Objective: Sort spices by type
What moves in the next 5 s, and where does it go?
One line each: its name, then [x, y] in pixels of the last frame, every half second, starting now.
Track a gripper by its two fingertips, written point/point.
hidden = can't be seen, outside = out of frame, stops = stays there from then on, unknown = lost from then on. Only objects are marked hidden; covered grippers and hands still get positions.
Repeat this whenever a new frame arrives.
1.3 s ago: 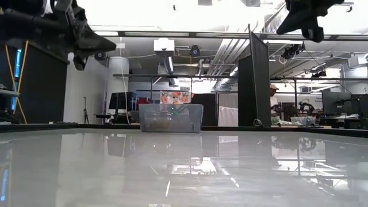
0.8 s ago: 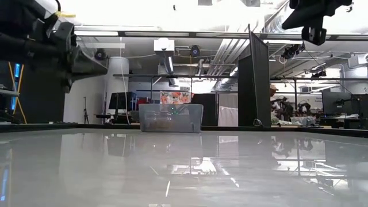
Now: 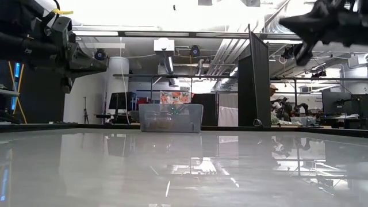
robot's left gripper: [106, 68]/[106, 68] [106, 68]/[106, 68] [105, 68]/[105, 68] [97, 43]/[97, 43] [98, 45]/[98, 45] [98, 45]/[98, 45] [93, 48]/[93, 48] stops
robot's right gripper: [279, 19]/[279, 19] [283, 56]/[283, 56] [291, 98]/[291, 98] [290, 53]/[290, 53] [290, 52]/[290, 52] [290, 55]/[290, 55] stops

